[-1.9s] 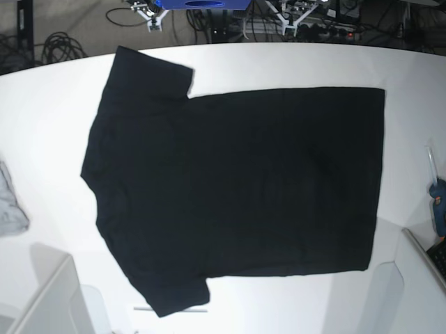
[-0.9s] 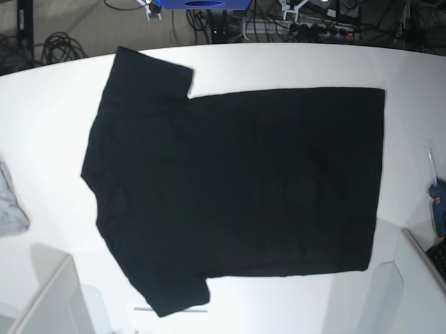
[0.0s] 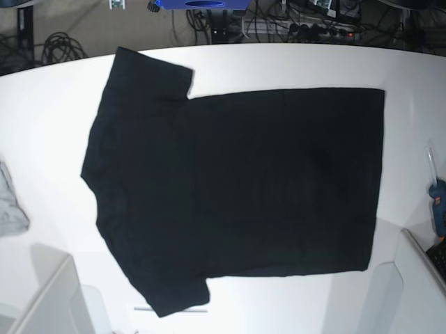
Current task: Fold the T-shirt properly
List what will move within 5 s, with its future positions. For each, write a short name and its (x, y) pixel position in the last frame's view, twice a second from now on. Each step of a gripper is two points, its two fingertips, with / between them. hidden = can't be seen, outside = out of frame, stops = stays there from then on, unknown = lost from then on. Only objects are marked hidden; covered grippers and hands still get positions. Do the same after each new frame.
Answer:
robot's left gripper: (315, 0)/(315, 0) (310, 3)/(310, 3) outside (323, 11)/(323, 11) (336, 51)/(336, 51) (337, 85)/(337, 85) (390, 91)/(370, 90) (394, 79)/(377, 80) (392, 84)/(376, 86) (398, 83)/(384, 88) (388, 94)/(374, 100)
robot's right gripper: outside outside (122, 2)/(121, 2) (123, 5)/(123, 5) (91, 46)/(91, 46) (106, 98)/(97, 95) (100, 110)/(84, 100) (110, 101)/(94, 92) (129, 98)/(114, 90) (122, 90)/(122, 90) (122, 92)/(122, 92)

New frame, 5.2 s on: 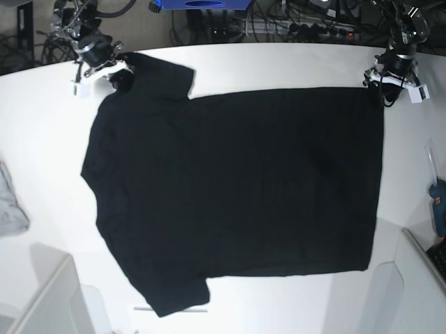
black T-shirt: (226, 180) (225, 178) (217, 168) (215, 162) (215, 160) (216, 158) (219, 162) (220, 178) (222, 185) (224, 189) (224, 189)
robot's left gripper: (386, 99)/(372, 105) (373, 102)/(372, 102) (363, 87)/(362, 87) (363, 70)/(363, 70) (365, 70)/(365, 70) (361, 88)/(361, 88) (366, 105)/(366, 105) (380, 116)/(380, 116) (381, 127)/(380, 128) (384, 145)/(383, 146) (379, 150)/(378, 150)
robot's right gripper: (122, 92)/(122, 92) (122, 92)/(122, 92) (104, 82)/(103, 82) (103, 64)/(102, 64) (103, 61)/(103, 61) (108, 96)/(107, 95) (107, 128)/(106, 128) (105, 150)/(105, 150) (107, 173)/(107, 172) (125, 185)/(125, 185) (119, 182)/(119, 182)

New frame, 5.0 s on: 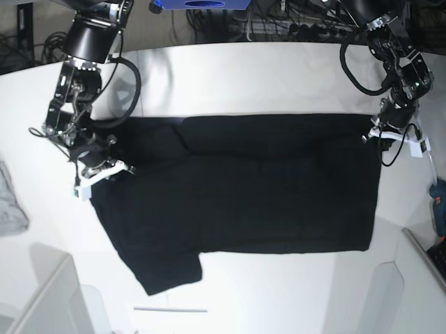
black T-shirt: (224, 189) (224, 189) (224, 189) (224, 189) (224, 189) (224, 189) (224, 189) (225, 183) (225, 167) (224, 152) (225, 141)
robot's left gripper: (379, 150)/(378, 150) (379, 147)/(373, 152) (420, 144)/(401, 158) (404, 106)/(384, 116) (395, 103)/(377, 114) (390, 120)/(374, 133) (373, 129)/(372, 130) (378, 118)/(377, 119) (380, 106)/(379, 107) (381, 91)/(380, 92) (382, 79)/(381, 80)
robot's right gripper: (119, 182)/(119, 182) (124, 181)/(113, 176) (93, 171)/(79, 161) (90, 127)/(84, 112) (88, 141)/(82, 126) (88, 143)/(83, 128) (85, 139)/(82, 130) (84, 130)/(83, 129) (81, 115)/(80, 114) (77, 100)/(77, 99) (79, 82)/(78, 81)

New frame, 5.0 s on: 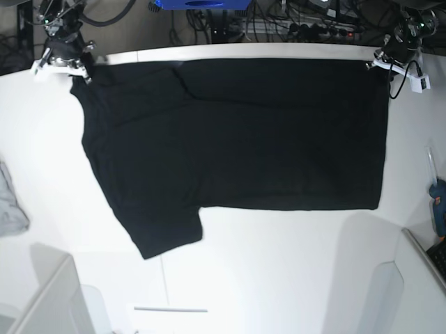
black T-shirt: (225, 141) (226, 134) stops
robot's left gripper: (382, 79)/(381, 80) (383, 69)/(382, 70) (384, 66)/(382, 67) (417, 64)/(393, 73) (412, 99)/(412, 99) (409, 114)/(409, 114) (412, 114)/(412, 114) (413, 114)/(413, 114) (419, 113)/(418, 113) (431, 150)/(402, 159) (409, 176)/(384, 184)
robot's right gripper: (79, 82)/(78, 81) (79, 78)/(78, 77) (79, 78)/(78, 76) (55, 82)/(49, 67) (64, 146)/(54, 133) (99, 194)/(87, 182) (111, 224)/(96, 211) (131, 231)/(111, 223) (134, 226)/(125, 222) (131, 223)/(131, 223) (131, 223)/(130, 223)

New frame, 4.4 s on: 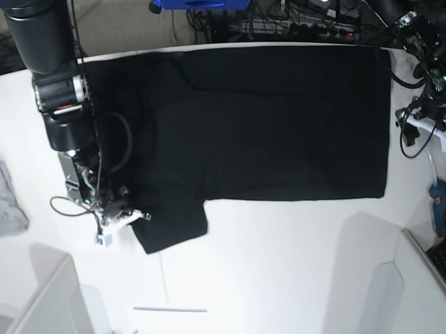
black T-shirt: (226, 131) (226, 131) (226, 131) (226, 131) (225, 131) (225, 128) (225, 124) (225, 115) (227, 104) (230, 99) (233, 96)
robot's left gripper: (435, 135)/(408, 144) (412, 172)/(388, 181) (390, 195)/(365, 202) (378, 197)/(368, 200) (373, 192)/(372, 192) (371, 191)/(370, 191) (381, 178)/(380, 178) (394, 152)/(393, 152) (396, 140)/(395, 140) (394, 130)/(393, 129) (391, 119)/(390, 119)
robot's right gripper: (131, 223)/(131, 223) (131, 223)/(130, 222) (130, 223)/(130, 222) (130, 223)/(130, 222) (124, 222)/(123, 221) (127, 227)/(126, 227) (115, 215)/(114, 215) (112, 203)/(111, 203) (100, 184)/(99, 184) (93, 158)/(92, 157) (96, 140)/(95, 140)

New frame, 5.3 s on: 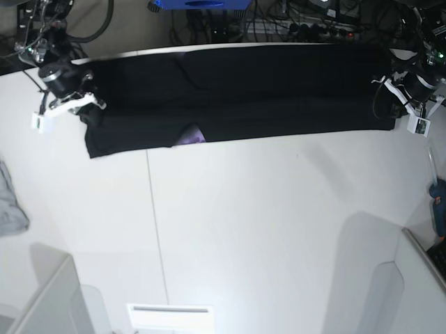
black T-shirt: (233, 95) (233, 94) (235, 92) (237, 90) (237, 90) (236, 90) (234, 105) (233, 115) stops
robot's left gripper: (390, 115)/(389, 115) (389, 101)/(388, 101) (391, 92)/(390, 92) (392, 91)/(391, 90) (427, 99)/(402, 92) (388, 81)/(388, 81) (377, 111)/(377, 111) (391, 130)/(391, 130) (423, 118)/(417, 118) (409, 108)/(379, 109) (391, 119)/(363, 120)
robot's right gripper: (92, 128)/(91, 128) (97, 114)/(96, 114) (97, 101)/(96, 101) (97, 100)/(97, 100) (88, 113)/(72, 104) (111, 116)/(110, 116) (96, 138)/(95, 138) (88, 147)/(88, 147) (82, 155)/(82, 155) (111, 150)/(111, 150) (117, 148)/(117, 148)

